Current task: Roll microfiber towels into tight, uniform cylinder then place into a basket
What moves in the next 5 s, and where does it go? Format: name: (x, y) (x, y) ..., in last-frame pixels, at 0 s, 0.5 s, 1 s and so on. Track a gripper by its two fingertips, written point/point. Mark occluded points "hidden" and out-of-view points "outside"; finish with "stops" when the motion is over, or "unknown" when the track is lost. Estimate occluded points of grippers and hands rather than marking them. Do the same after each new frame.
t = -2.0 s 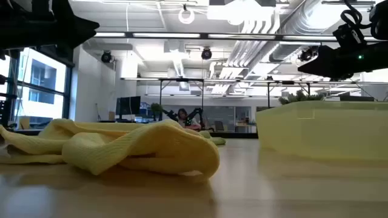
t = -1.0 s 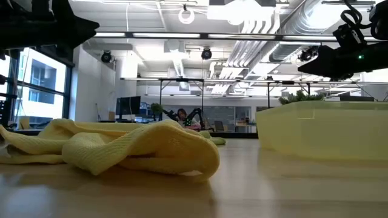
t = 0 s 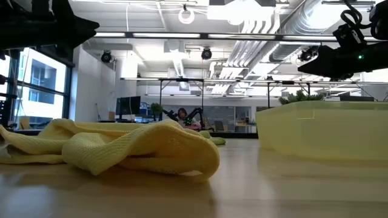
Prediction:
yellow microfiber towel: (109, 148) (109, 148) (109, 148) (109, 148) (109, 148) (109, 148) (109, 148) (109, 148) (109, 148) (113, 148) (173, 148)
robot's left gripper: (96, 21)/(99, 14) (96, 21)/(99, 14) (96, 21)/(99, 14) (96, 21)/(99, 14) (96, 12)/(96, 2) outside (152, 30)/(148, 18) (140, 59)/(129, 43) (101, 102)/(79, 93) (121, 131)/(104, 132) (168, 128)/(154, 134)
robot's right gripper: (299, 69)/(304, 71) (299, 69)/(304, 71) (299, 69)/(304, 71) (299, 69)/(304, 71) (299, 69)/(304, 71) (299, 69)/(304, 71) (298, 65)/(303, 68) (300, 36)/(301, 44) (298, 20)/(295, 29) outside/(273, 5) outside/(235, 6)

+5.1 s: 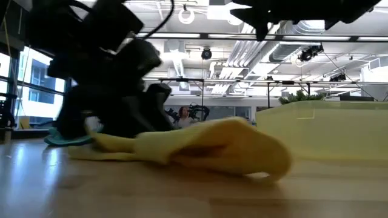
yellow microfiber towel: (188, 148) (212, 145) (217, 144) (217, 144) (217, 144) (217, 144) (217, 144) (217, 144) (217, 144) (208, 143) (190, 142)
light green microfiber towel: hidden hidden hidden (142, 136) (121, 135) (104, 135) stops
teal microfiber towel: (81, 137) (81, 137) (81, 137) (81, 137) (61, 135) (46, 134) stops
robot's left gripper: (181, 128)/(170, 135) (206, 70)/(204, 70) (191, 116)/(195, 117) (151, 132)/(153, 136) (93, 122)/(91, 128) (102, 106)/(101, 111) (127, 78)/(129, 80) (134, 70)/(132, 66) (124, 59)/(117, 52) (115, 51)/(105, 41) (101, 42)/(86, 28)
robot's right gripper: outside/(228, 10) (225, 12)/(223, 22) (228, 26)/(227, 38) (224, 50)/(223, 61) (223, 66)/(223, 76) (231, 72)/(234, 86) (238, 50)/(242, 65) (230, 48)/(233, 62) (220, 100)/(223, 110) (206, 125)/(207, 129) (181, 135)/(181, 131)

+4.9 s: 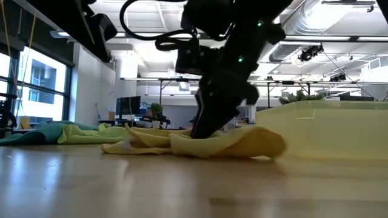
yellow microfiber towel: (197, 142) (178, 139) (180, 135) (183, 132) (189, 118) (198, 93) (195, 89) (194, 86) (189, 75) (184, 65) (169, 52)
robot's left gripper: (104, 43)/(90, 30) (110, 43)/(99, 33) (120, 42)/(112, 34) (121, 42)/(114, 34) (135, 37)/(131, 34) (173, 3)/outside (182, 8)/(184, 1) (176, 49)/(178, 48) (156, 79)/(157, 80) (149, 70)/(150, 70) (135, 3)/(135, 3)
robot's right gripper: (190, 141)/(189, 137) (196, 112)/(195, 110) (219, 130)/(214, 123) (214, 132)/(214, 131) (213, 61)/(213, 61) (208, 3)/(208, 3) outside outside outside outside outside

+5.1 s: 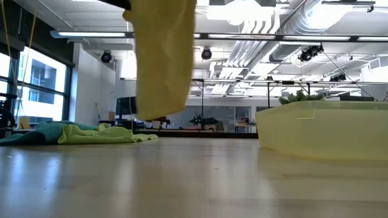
yellow microfiber towel: (162, 50) (167, 54) (164, 71) (171, 93) (157, 116) (128, 143) (119, 144) (120, 145) (121, 145) stops
robot's left gripper: outside outside (129, 3)/(129, 3) (107, 65)/(107, 65) (63, 67)/(63, 67) (11, 81)/(11, 81) outside (30, 92)/(30, 92) (41, 99)/(41, 99) (41, 99)/(41, 99) (45, 99)/(45, 99)
robot's right gripper: outside outside (207, 21)/(207, 21) (212, 65)/(212, 65) (224, 79)/(222, 80) (281, 70)/(261, 79) (255, 100)/(245, 107) (221, 79)/(208, 86) (226, 103)/(198, 105) (200, 95)/(177, 89) (224, 131)/(200, 124)

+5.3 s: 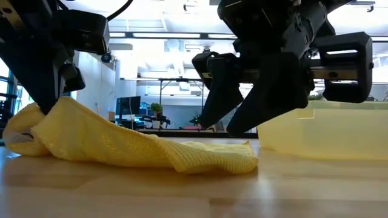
yellow microfiber towel: (124, 145) (122, 145) (121, 147) (121, 149) (122, 142) (128, 125) (130, 124) (129, 133) (128, 138) stops
robot's left gripper: (52, 99)/(52, 99) (33, 97)/(33, 96) (21, 95)/(21, 95) (27, 89)/(27, 89) outside outside outside (37, 94)/(37, 94) (66, 100)/(66, 100) (76, 106)/(76, 106) (69, 110)/(69, 110)
robot's right gripper: (222, 130)/(200, 124) (186, 95)/(176, 94) (207, 94)/(188, 98) (208, 166)/(196, 149) (192, 144)/(191, 143) (222, 92)/(222, 92) (230, 114)/(230, 114) (214, 113)/(214, 113) (205, 123)/(205, 123) (203, 131)/(203, 131) (199, 129)/(199, 129)

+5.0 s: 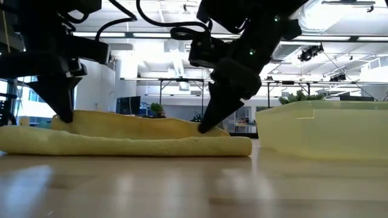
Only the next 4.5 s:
yellow microfiber towel: (126, 137) (126, 138) (126, 140) (126, 143) (126, 143) (126, 143) (126, 143) (129, 139) (141, 127) (131, 132)
robot's left gripper: (69, 110)/(69, 110) (71, 110)/(71, 110) (75, 121)/(75, 121) (81, 119)/(81, 119) (86, 118)/(86, 118) (87, 118)/(87, 118) (87, 118)/(87, 118) (88, 113)/(88, 113) (80, 87)/(80, 87) (72, 92)/(72, 92)
robot's right gripper: (199, 129)/(199, 129) (206, 124)/(207, 123) (167, 96)/(170, 99) (199, 131)/(201, 129) (197, 113)/(200, 112) (196, 119)/(200, 118) (198, 132)/(199, 131) (199, 114)/(199, 114) (213, 78)/(213, 78) (216, 117)/(216, 117)

